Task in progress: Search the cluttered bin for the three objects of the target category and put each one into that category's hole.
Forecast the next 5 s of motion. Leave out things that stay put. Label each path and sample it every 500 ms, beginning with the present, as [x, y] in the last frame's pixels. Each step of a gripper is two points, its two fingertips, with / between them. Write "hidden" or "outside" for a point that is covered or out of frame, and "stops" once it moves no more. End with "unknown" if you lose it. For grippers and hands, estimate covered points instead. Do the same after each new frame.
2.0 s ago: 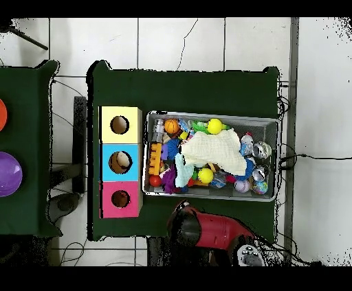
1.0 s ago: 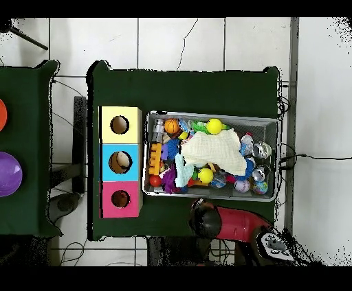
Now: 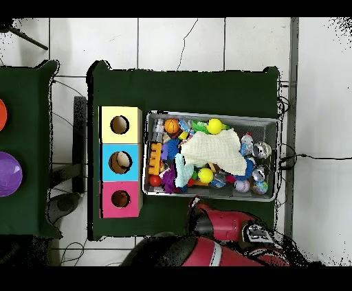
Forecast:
light blue cloth: [184, 170] [184, 170] [184, 170] [184, 170] [184, 170] [184, 170] [184, 170] [184, 170] [184, 167] [186, 164] [186, 163]
gripper: [202, 198]/[210, 203] [207, 196]/[215, 201] [209, 213]/[217, 220] [210, 219]/[218, 227] [209, 189]/[218, 196] [204, 181]/[213, 188] [198, 170]/[207, 176] [194, 157]/[203, 162] [198, 149]/[206, 155] [199, 146]/[207, 151] [203, 148]/[204, 148]

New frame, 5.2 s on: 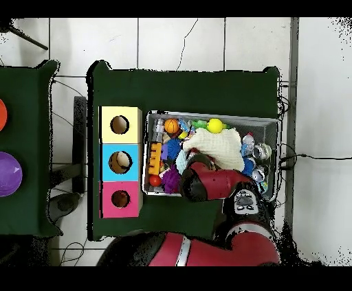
cream cloth: [215, 149] [221, 147] [239, 139] [248, 141] [242, 153] [230, 165] [222, 167] [217, 168] [214, 165] [218, 161] [226, 153]
light blue cloth: [186, 163] [189, 161] [205, 157] [213, 164] [206, 174] [195, 181] [185, 181] [181, 181] [179, 175] [185, 167] [194, 158]
multicolored rope toy: [196, 138] [196, 137] [203, 124] [207, 101] [208, 90] stops
silver bell: hidden hidden [199, 161] [199, 161] [195, 159] [190, 155] [189, 153] [189, 153] hidden [190, 153] hidden
gripper: [203, 148]/[204, 149] [212, 147]/[213, 148] [231, 146]/[232, 146] [240, 153]/[241, 153] [229, 176]/[230, 177] [209, 181]/[210, 182] [199, 188]/[200, 189] [192, 188]/[193, 189] [193, 181]/[194, 181] [207, 167]/[208, 168] [218, 156]/[219, 156]

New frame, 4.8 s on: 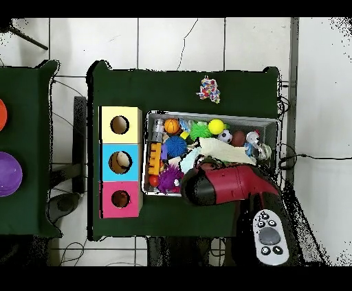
cream cloth: [224, 155] [228, 148] [228, 144] [221, 142] [219, 141] [213, 139] [205, 140] [201, 143] [200, 148] [206, 154] [216, 158]
light blue cloth: [192, 160] [199, 152] [198, 145] [190, 143] [186, 143] [181, 142] [173, 141] [167, 145] [167, 151] [173, 157] [182, 163]
yellow ball: [216, 127] [216, 127] [216, 127] [214, 127] [214, 126] [213, 126] [211, 124] [206, 123] [215, 127] stops
gripper: [217, 157]/[218, 157] [226, 148]/[227, 148] [218, 143]/[219, 143] [206, 140]/[207, 140] [204, 138]/[205, 138] [198, 138]/[199, 139] [187, 138]/[188, 139] [176, 144]/[176, 145] [178, 153]/[179, 154] [192, 162]/[193, 163] [206, 169]/[207, 169]

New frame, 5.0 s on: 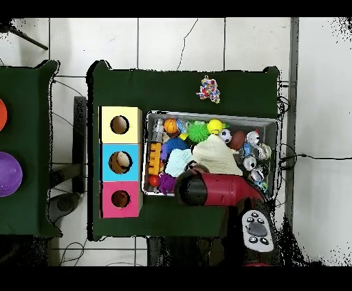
cream cloth: [216, 158] [224, 157] [232, 156] [240, 157] [245, 159] [244, 158] [244, 158] [243, 152] [242, 150] [239, 151] [239, 152]
light blue cloth: [181, 163] [189, 166] [206, 173] [218, 181] [224, 183] [228, 183] [230, 183] [230, 182] [229, 182] [227, 182] [226, 182]
gripper: [204, 168]/[205, 169] [217, 170]/[218, 171] [231, 171]/[232, 172] [246, 179]/[247, 179] [252, 179]/[253, 179] [249, 174]/[256, 179] [248, 173]/[257, 179] [250, 169]/[259, 175] [253, 168]/[262, 175] [245, 168]/[253, 175] [235, 168]/[244, 175]

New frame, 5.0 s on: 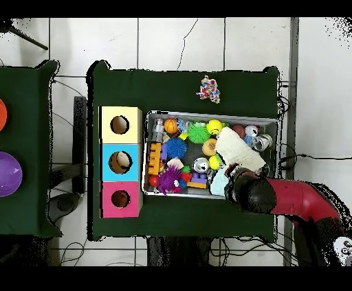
gripper: [235, 168]/[244, 175] [242, 167]/[252, 174] [234, 160]/[243, 168] [208, 158]/[216, 165] [183, 161]/[192, 166] [173, 172]/[182, 178] [169, 183]/[178, 189] [161, 184]/[169, 190] [162, 168]/[170, 174] [171, 172]/[171, 172] [179, 176]/[179, 176]

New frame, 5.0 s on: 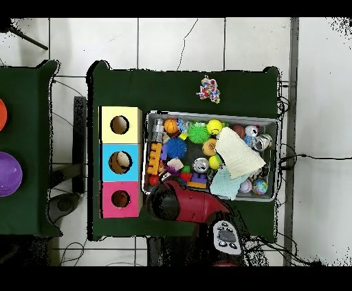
light blue cloth: [226, 182] [227, 182] [235, 180] [241, 180] [230, 182] [228, 182] stops
purple spiky toy: [171, 177] [185, 177] [215, 167] [234, 166] [220, 177] [206, 180] [202, 180] stops
gripper: [179, 176]/[179, 176] [200, 178]/[200, 178] [223, 171]/[223, 171] [249, 164]/[249, 164] [245, 155]/[254, 162] [236, 151]/[245, 158] [236, 155]/[245, 162] [232, 147]/[241, 154] [220, 142]/[229, 149] [203, 138]/[212, 145] [189, 131]/[199, 137]

